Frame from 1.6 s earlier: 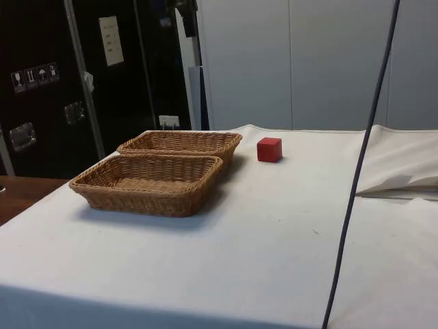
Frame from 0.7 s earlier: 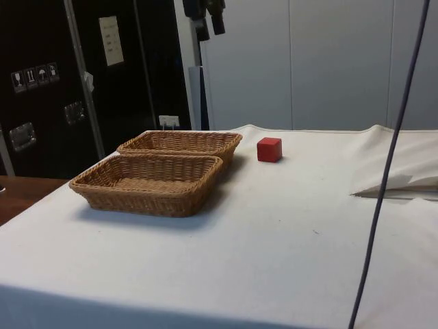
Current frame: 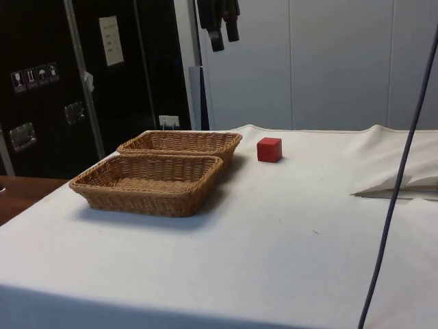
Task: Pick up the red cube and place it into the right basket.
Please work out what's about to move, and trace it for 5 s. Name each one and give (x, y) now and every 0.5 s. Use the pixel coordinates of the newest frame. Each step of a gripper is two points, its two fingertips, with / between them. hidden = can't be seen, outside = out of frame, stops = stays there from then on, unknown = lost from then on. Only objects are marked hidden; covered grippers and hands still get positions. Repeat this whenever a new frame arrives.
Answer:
black two-finger gripper: (218, 49)/(234, 40) (228, 63)/(244, 54) (238, 76)/(253, 69) (248, 89)/(263, 83) (258, 101)/(270, 94) (261, 113)/(274, 104) (264, 124)/(278, 113) (267, 134)/(281, 122) (267, 138)/(281, 125) (266, 141)/(280, 128) (264, 146)/(278, 133)

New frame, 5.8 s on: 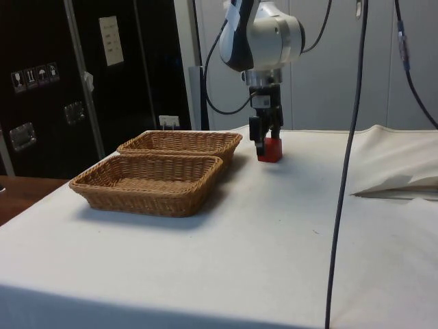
red cube: (270, 149) (270, 149) (268, 151) (266, 139) (264, 128) (261, 119) (252, 112) (236, 113) (218, 115) (207, 122) (196, 128)
black two-finger gripper: (260, 154)/(275, 141) (261, 154)/(276, 141) (265, 155)/(272, 147) (262, 143)/(270, 136) (260, 132)/(268, 125) (258, 122)/(266, 115) (249, 115)/(257, 109) (233, 116)/(240, 110) (215, 119)/(223, 112) (204, 125)/(212, 119) (193, 132)/(202, 125)

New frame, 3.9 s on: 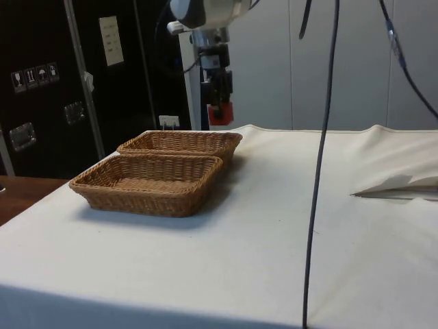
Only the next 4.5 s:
red cube: (220, 114) (209, 120) (198, 127) (188, 134) (186, 140) (185, 145) stops
black two-finger gripper: (217, 117)/(225, 111) (206, 124)/(214, 117) (195, 130)/(204, 124) (184, 137)/(193, 130) (178, 131)/(192, 123) (172, 124)/(190, 115) (163, 108)/(183, 100) (158, 97)/(180, 90) (157, 90)/(178, 82) (156, 82)/(177, 75)

